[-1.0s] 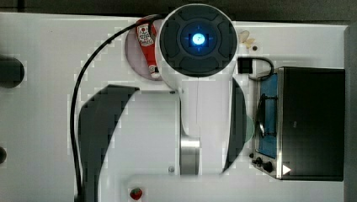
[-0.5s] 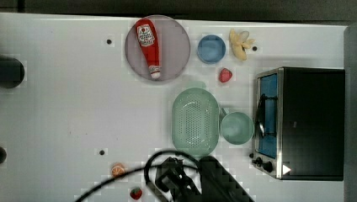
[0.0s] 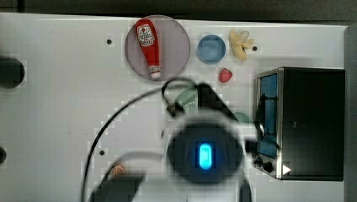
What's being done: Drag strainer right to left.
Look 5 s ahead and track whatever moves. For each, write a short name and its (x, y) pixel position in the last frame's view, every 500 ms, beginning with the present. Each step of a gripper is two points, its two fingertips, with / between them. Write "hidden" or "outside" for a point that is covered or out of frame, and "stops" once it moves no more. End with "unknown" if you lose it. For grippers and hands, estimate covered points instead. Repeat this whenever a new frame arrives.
green oval strainer: (195, 122) (195, 122) (194, 122) (191, 122) (184, 123) (157, 125) (127, 130) (117, 125) (103, 131) (90, 131) (77, 128)
gripper: (204, 147)/(180, 116) (191, 149)/(182, 125) (183, 133)/(179, 110) (175, 135)/(173, 112) (165, 135)/(164, 112) (139, 136)/(138, 113) (116, 138)/(115, 116) (100, 133)/(99, 110) (88, 141)/(89, 119) (69, 138)/(71, 115) (62, 137)/(63, 114)

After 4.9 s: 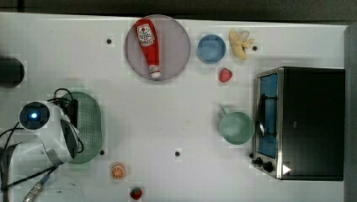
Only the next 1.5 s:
gripper: (63, 135)/(64, 111) (62, 142)/(61, 119) (77, 132)/(66, 109) (172, 84)/(148, 49)

